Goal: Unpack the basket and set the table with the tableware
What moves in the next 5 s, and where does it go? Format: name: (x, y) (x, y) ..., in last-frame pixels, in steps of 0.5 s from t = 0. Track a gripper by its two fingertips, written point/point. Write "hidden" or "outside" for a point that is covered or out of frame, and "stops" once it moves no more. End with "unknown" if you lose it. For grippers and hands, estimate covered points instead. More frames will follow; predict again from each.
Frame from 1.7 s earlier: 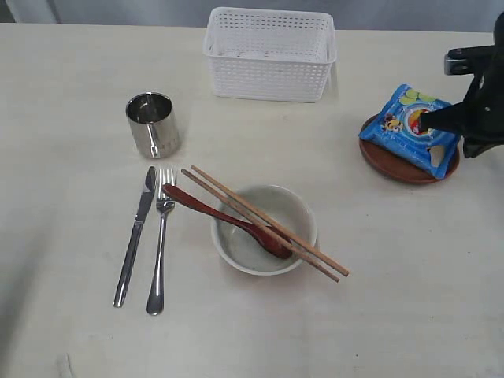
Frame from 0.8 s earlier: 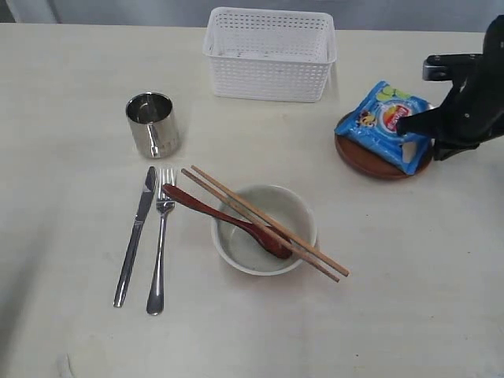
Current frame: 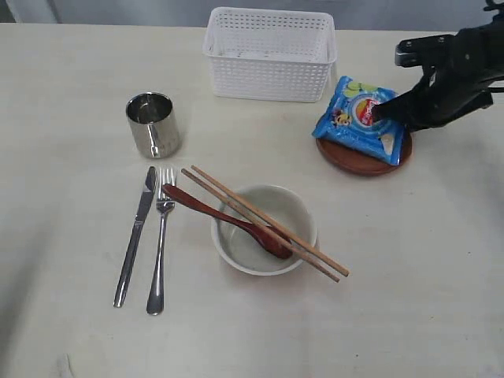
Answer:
blue chip bag: (362, 119) (331, 120) (326, 121) stops
brown round plate: (364, 141) (333, 142) (327, 142) stops
robot's right gripper: (408, 131)/(408, 131) (370, 137)/(370, 137) (387, 154)/(387, 154) (366, 71)/(366, 71) (281, 76)/(281, 76) (263, 89)/(263, 89) (263, 72)/(263, 72) (290, 57)/(290, 57) (391, 127)/(391, 127) (379, 151)/(379, 151) (382, 148)/(382, 148)

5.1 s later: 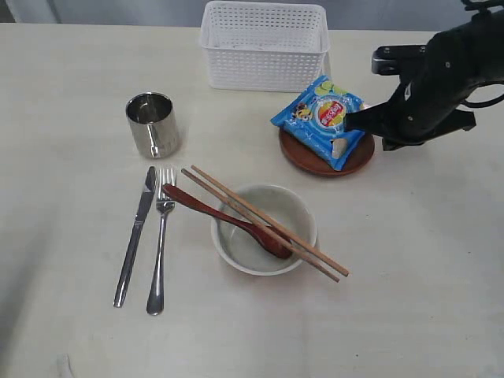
blue chip bag: (326, 121) (326, 121) (303, 120) (291, 119) stops
brown round plate: (327, 142) (327, 142) (300, 138) (285, 137) stops
robot's right gripper: (387, 146)/(387, 146) (385, 156)/(385, 156) (348, 155)/(348, 155) (337, 158)/(337, 158) (372, 96)/(372, 96) (438, 50)/(438, 50) outside outside outside outside outside

